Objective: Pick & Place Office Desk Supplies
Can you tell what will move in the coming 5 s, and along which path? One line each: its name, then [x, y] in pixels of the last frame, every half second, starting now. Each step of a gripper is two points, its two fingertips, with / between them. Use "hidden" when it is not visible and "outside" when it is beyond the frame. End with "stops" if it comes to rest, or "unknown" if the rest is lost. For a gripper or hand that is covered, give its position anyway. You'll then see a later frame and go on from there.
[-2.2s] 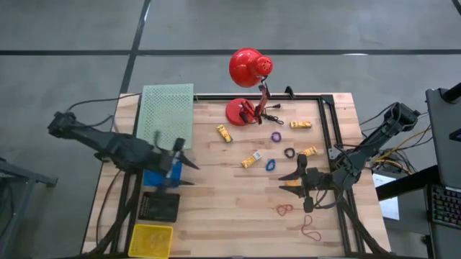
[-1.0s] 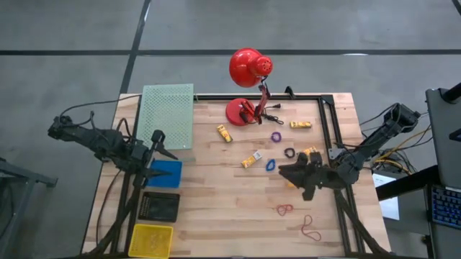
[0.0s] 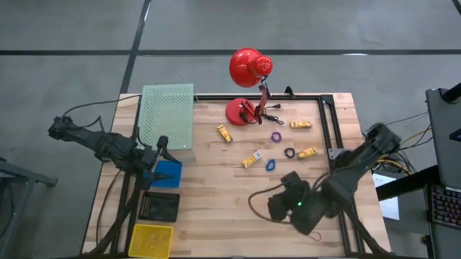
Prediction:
robot's right gripper: [270, 200]/[273, 198] [266, 216]/[270, 214] [277, 213]/[281, 212] [276, 212]/[279, 211] [278, 215]/[280, 214] [276, 213]/[278, 212] [276, 213]/[278, 212] [278, 211]/[280, 210] [278, 212]/[278, 211] [278, 212]/[278, 212] [266, 210]/[266, 210]

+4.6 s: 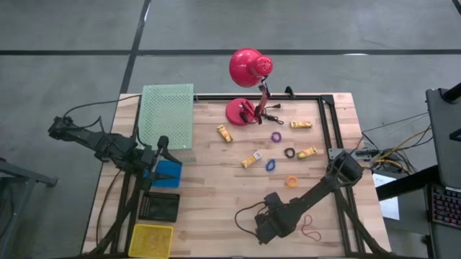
red rubber band: hidden hidden [225, 211] [207, 214] [200, 212] [196, 222] [193, 230] [194, 228] [197, 228] stops
robot's right gripper: [276, 212]/[276, 212] [260, 209]/[260, 209] [222, 215]/[222, 215] [206, 217]/[206, 217] [196, 217]/[196, 217] [192, 231]/[192, 231] [191, 234]/[191, 234] [194, 232]/[194, 232] [197, 233]/[197, 233] [199, 232]/[199, 232] [200, 233]/[200, 233]

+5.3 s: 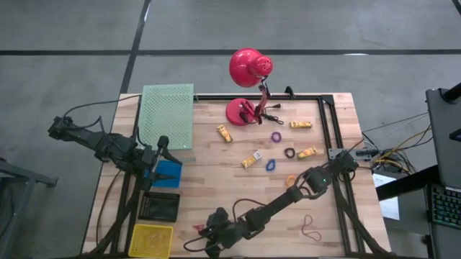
robot's left gripper: [183, 165]/[177, 178] [183, 165]/[177, 179] [183, 165]/[177, 178] [183, 165]/[177, 179] [183, 165]/[177, 179] [183, 165]/[177, 179] [183, 165]/[177, 179] [183, 165]/[177, 179] [182, 166]/[177, 179] [183, 168]/[180, 180] [173, 192]/[162, 204]
robot's right gripper: [199, 233]/[199, 233] [199, 235]/[200, 233] [202, 233]/[202, 230] [201, 234]/[203, 225] [201, 235]/[203, 226] [204, 234]/[205, 226] [205, 231]/[206, 224] [203, 229]/[204, 221] [218, 247]/[216, 237] [240, 230]/[238, 220] [268, 190]/[271, 183]

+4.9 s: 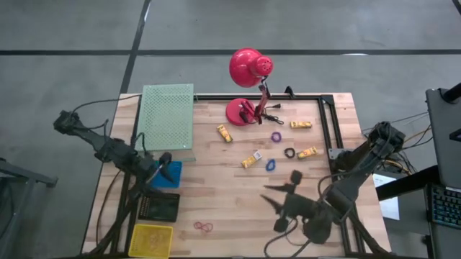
red rubber band: [203, 227] [203, 227] [203, 227] [203, 227] [203, 227] [203, 227] [203, 227] [203, 227] [204, 226] [200, 222] [191, 220]
robot's left gripper: [176, 186]/[167, 198] [165, 218]/[152, 230] [184, 228]/[174, 241] [197, 228]/[189, 240] [205, 223]/[199, 235] [205, 221]/[200, 232] [204, 222]/[200, 230] [202, 226]/[202, 227] [203, 226]/[203, 226] [199, 221]/[199, 221] [188, 217]/[188, 217]
robot's right gripper: [262, 194]/[265, 186] [277, 191]/[280, 183] stops

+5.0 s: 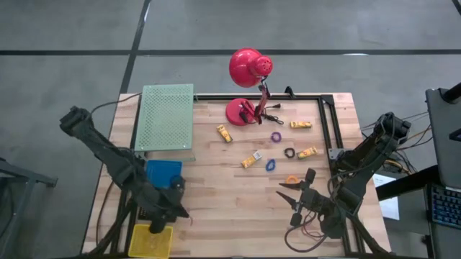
red rubber band: [191, 220] [174, 228] [160, 234] [152, 241] hidden hidden hidden hidden hidden hidden hidden
robot's left gripper: [188, 217]/[188, 217] [172, 228]/[171, 228] [158, 234]/[158, 234] [151, 241]/[151, 242] [154, 241]/[154, 242] [152, 245]/[152, 246] [152, 244]/[152, 245] [153, 239]/[153, 243] [153, 238]/[154, 246] [146, 240]/[147, 252] [148, 244]/[147, 257]

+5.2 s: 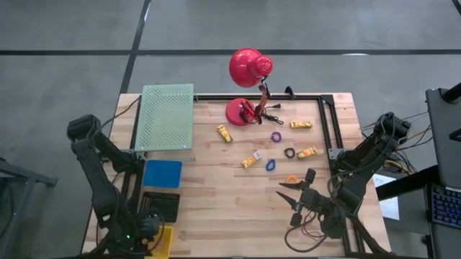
robot's left gripper: [154, 242]/[151, 256] [179, 213]/[175, 229] [202, 200]/[198, 216] [202, 180]/[197, 196] [191, 174]/[186, 189] [186, 170]/[181, 185] stops
robot's right gripper: [277, 191]/[279, 184] [277, 191]/[279, 185] [277, 191]/[279, 184] [277, 191]/[279, 185] [276, 190]/[278, 184] [276, 190]/[277, 186] [277, 196]/[278, 191] [277, 219]/[277, 214] [277, 240]/[277, 236] outside [291, 245]/[293, 243]

